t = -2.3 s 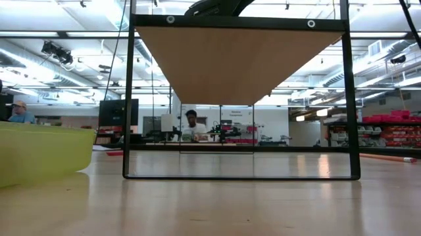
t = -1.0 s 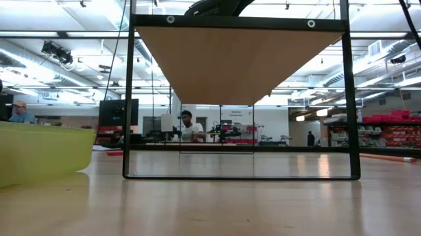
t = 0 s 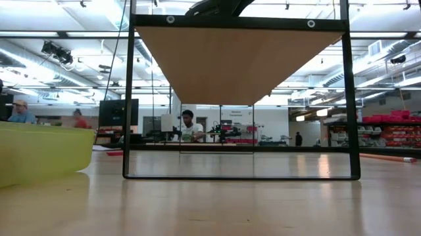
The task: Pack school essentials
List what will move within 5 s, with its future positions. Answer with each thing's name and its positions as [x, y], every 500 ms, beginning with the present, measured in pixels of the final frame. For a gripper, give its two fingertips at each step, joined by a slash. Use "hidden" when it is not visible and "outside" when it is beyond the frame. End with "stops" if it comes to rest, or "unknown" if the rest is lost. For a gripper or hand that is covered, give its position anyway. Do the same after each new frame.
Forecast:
green toy: hidden [41, 1] [11, 18] hidden hidden hidden hidden hidden hidden hidden hidden
robot's left gripper: outside outside [5, 29]/outside [20, 24]/[4, 18] outside outside outside outside outside outside outside

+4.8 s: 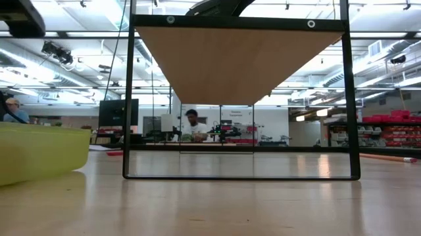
orange pencil: [384, 157] [384, 157] [384, 157] [384, 157] [384, 157] [384, 157] [384, 157] [384, 157] [384, 157] [383, 158] [375, 157]
robot's left gripper: outside outside outside [7, 83]/outside [8, 52]/[1, 49] [32, 43]/[29, 42] [62, 43]/[60, 42] [62, 43]/[61, 42] [62, 44]/[60, 42] [54, 43]/[52, 40] [50, 42]/[49, 40]
robot's right gripper: outside outside outside outside outside [330, 40]/[351, 51] [354, 108]/[376, 109] [361, 136]/[381, 136] [365, 156]/[382, 155] [365, 158]/[370, 158] [359, 156]/[360, 156]

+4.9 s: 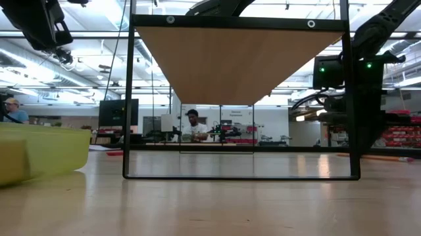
orange pencil: [376, 157] [374, 157] [374, 157] [371, 157] [364, 157] [361, 157] stops
robot's left gripper: [50, 42]/[49, 41] [50, 43]/[49, 40] [48, 42]/[46, 39] [48, 42]/[46, 39] [40, 40]/[38, 37] stops
robot's right gripper: [359, 157]/[360, 157] [359, 150]/[359, 151] [377, 154]/[388, 154] [389, 160]/[400, 160] [392, 164]/[394, 164] [382, 150]/[382, 150] [354, 142]/[361, 143] [311, 139]/[320, 142] [316, 148]/[324, 150] [324, 155]/[330, 156] [331, 159]/[332, 159]

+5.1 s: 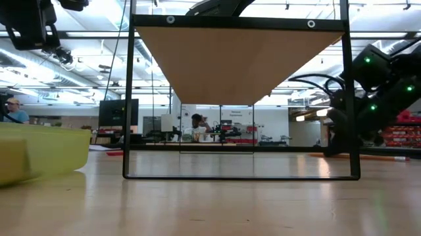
orange pencil: [360, 157] [353, 157] [353, 157] [353, 157] [353, 157] [345, 147] [331, 131] [320, 125] [312, 120] [314, 118] [311, 116]
robot's left gripper: [39, 40]/[38, 37] [21, 35]/[20, 31] [21, 35]/[20, 32] [22, 34]/[20, 32] [21, 34]/[20, 32] [18, 33]/[17, 31] [16, 33]/[15, 30] outside outside [251, 28]/[257, 18] [276, 57]/[283, 49]
robot's right gripper: [329, 158]/[330, 159] [314, 143]/[314, 143] [305, 140]/[309, 142] [299, 152]/[302, 154] [302, 160]/[302, 160] [296, 145]/[296, 145] [288, 101]/[288, 101] [286, 88]/[286, 88] [285, 78]/[285, 78] [287, 73]/[287, 74] [291, 66]/[291, 66]

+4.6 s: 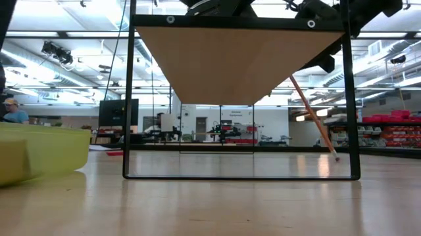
orange pencil: [314, 117] [310, 116] [305, 115] [304, 114] [298, 111] [294, 108] [293, 106] [291, 106] [301, 66] [294, 13] hidden
robot's left gripper: [256, 38]/[263, 28] [280, 59]/[288, 50] [285, 60]/[292, 52] [290, 54]/[296, 49] [292, 53]/[297, 47] [292, 53]/[295, 50] [293, 52]/[294, 51] [294, 51]/[295, 50] [296, 13]/[297, 12] outside outside
robot's right gripper: [287, 72]/[288, 72] [291, 66]/[291, 66] [292, 61]/[292, 62] [294, 57]/[294, 58] [293, 54]/[293, 54] [292, 53]/[292, 53] [290, 50]/[290, 50] [293, 33]/[293, 43] [306, 1]/[305, 19] outside outside/[317, 5]

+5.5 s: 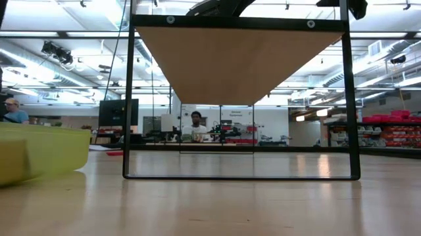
orange pencil: hidden [75, 7] [18, 13] hidden hidden hidden hidden hidden hidden hidden hidden
robot's left gripper: outside outside outside outside outside outside [8, 4]/outside outside outside outside [39, 63]/[43, 58]
robot's right gripper: outside/[317, 7] outside/[314, 9] outside/[313, 10] outside/[313, 11] [307, 1]/[310, 14] stops

